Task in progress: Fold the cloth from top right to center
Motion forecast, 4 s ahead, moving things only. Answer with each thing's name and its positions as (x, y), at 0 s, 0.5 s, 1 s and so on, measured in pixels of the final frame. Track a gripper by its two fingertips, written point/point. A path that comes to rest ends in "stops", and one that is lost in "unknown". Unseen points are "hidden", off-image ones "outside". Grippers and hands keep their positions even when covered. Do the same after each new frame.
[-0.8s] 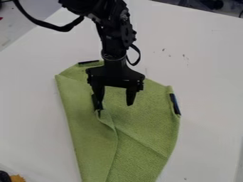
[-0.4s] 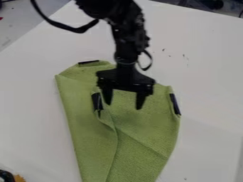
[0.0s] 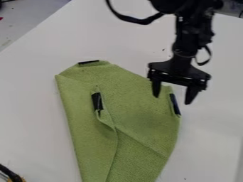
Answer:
green cloth: (118, 125) (118, 125) (118, 125) (118, 124) (117, 124) (113, 125) (107, 126) (104, 126) (104, 126)
black robot gripper: (156, 97)/(187, 104) (167, 101)/(198, 109) (174, 104)/(200, 111) (172, 107)/(190, 112) (170, 109)/(180, 112) (148, 110)/(154, 111) (111, 119)/(117, 119) (89, 131)/(96, 131) (70, 131)/(93, 127)

